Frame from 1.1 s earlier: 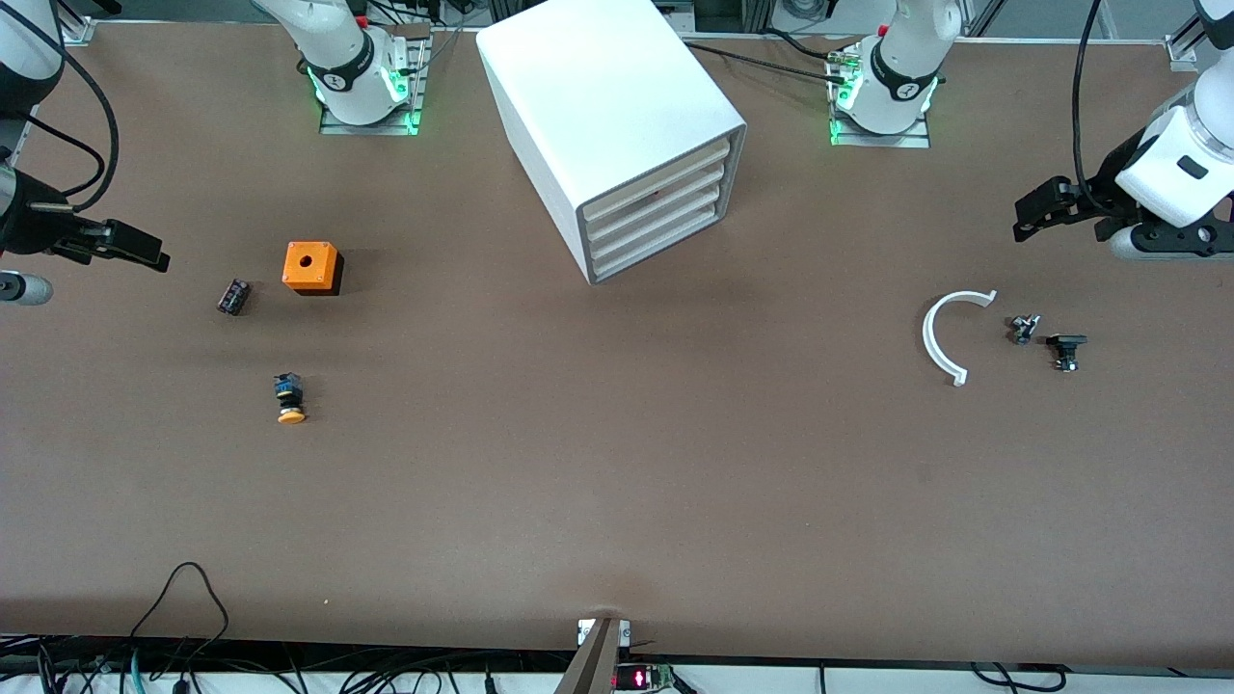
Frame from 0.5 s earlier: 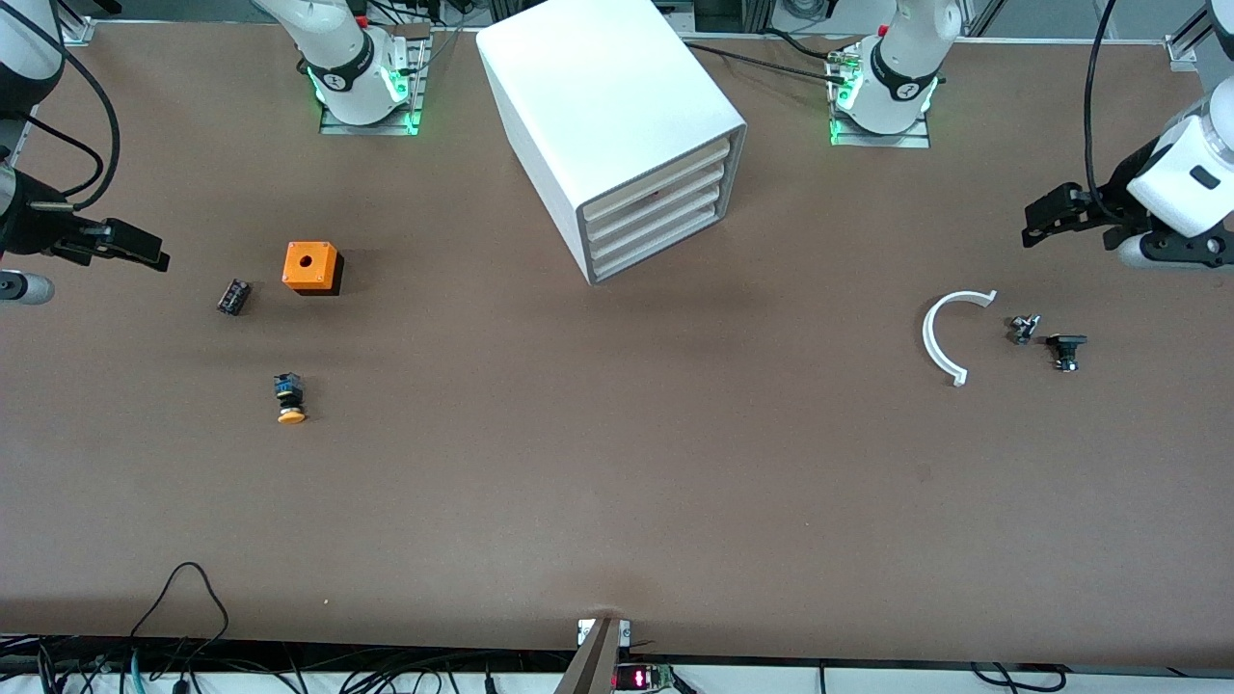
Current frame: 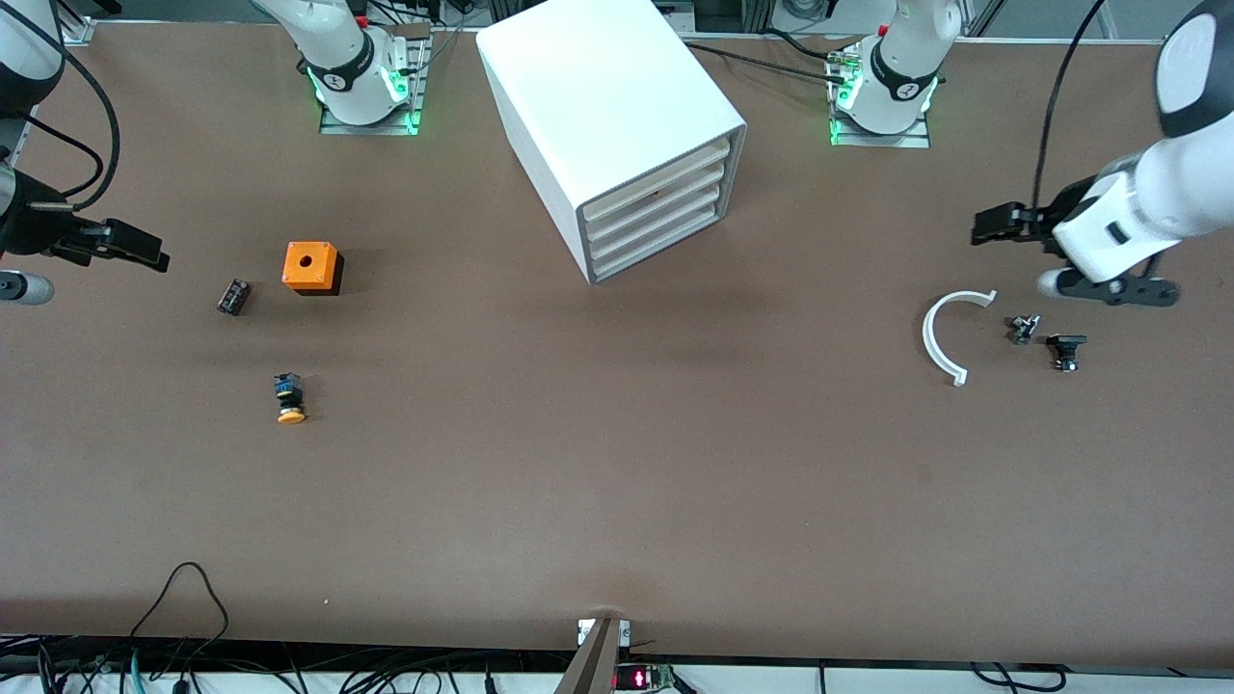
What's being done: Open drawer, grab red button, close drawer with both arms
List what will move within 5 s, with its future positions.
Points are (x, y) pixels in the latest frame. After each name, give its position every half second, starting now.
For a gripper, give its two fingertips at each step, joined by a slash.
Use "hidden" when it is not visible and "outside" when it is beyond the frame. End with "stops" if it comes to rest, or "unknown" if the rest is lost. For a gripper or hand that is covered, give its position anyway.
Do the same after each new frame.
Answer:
white drawer: (627, 141) (627, 141) (627, 141) (627, 141) (637, 159) (681, 232) stops
robot's left gripper: (973, 238)/(1040, 246) (817, 262)/(859, 271) (693, 212)/(729, 224) (671, 180)/(701, 195) (674, 186)/(686, 193) (733, 263)/(742, 268) (795, 304)/(832, 319) (989, 251)/(1055, 268) (1016, 241)/(1091, 243) stops
robot's right gripper: (92, 259)/(163, 265) (92, 260)/(163, 266) (100, 262)/(170, 267) (110, 264)/(178, 268) (110, 264)/(178, 268) (167, 289)/(229, 287) (377, 321)/(442, 293) (548, 327)/(601, 284) (627, 316)/(643, 259) (671, 294)/(673, 241) (664, 308)/(664, 258)

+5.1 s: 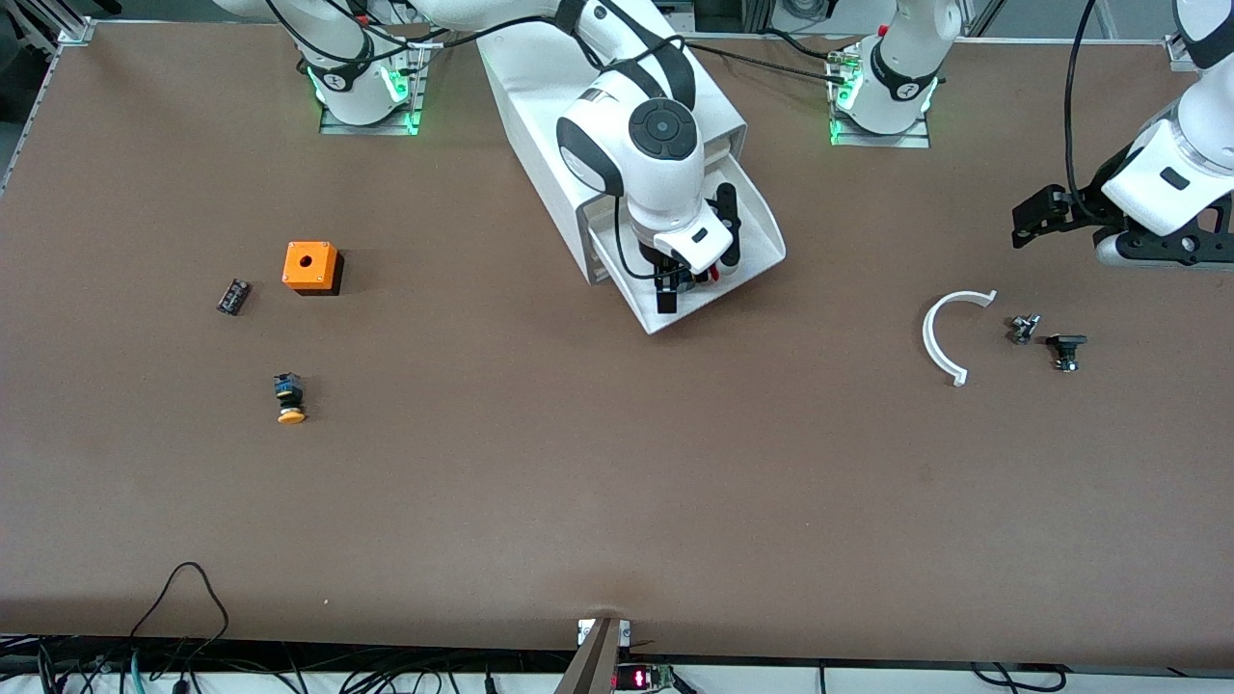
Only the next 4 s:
white drawer: (683, 237) (683, 237) (683, 237) (683, 237) (683, 237) (674, 223) (640, 165) (627, 141) (627, 141)
red push button: (692, 276) (692, 276) (692, 276) (679, 290) (508, 366) (368, 419) (358, 395) stops
robot's left gripper: (1017, 242)/(1091, 244) (1017, 242)/(1092, 244) (1016, 245)/(1090, 247) (989, 265)/(1058, 269) (813, 340)/(869, 335) (724, 303)/(773, 293) (665, 226)/(714, 219) (671, 228)/(720, 220) (865, 327)/(919, 313)
robot's right gripper: (666, 307)/(666, 257) (675, 299)/(673, 252) (675, 290)/(674, 269) (662, 306)/(665, 287) (465, 414)/(486, 402) (349, 400)/(370, 396) (346, 378)/(365, 376) (351, 373)/(371, 371) (304, 370)/(361, 366)

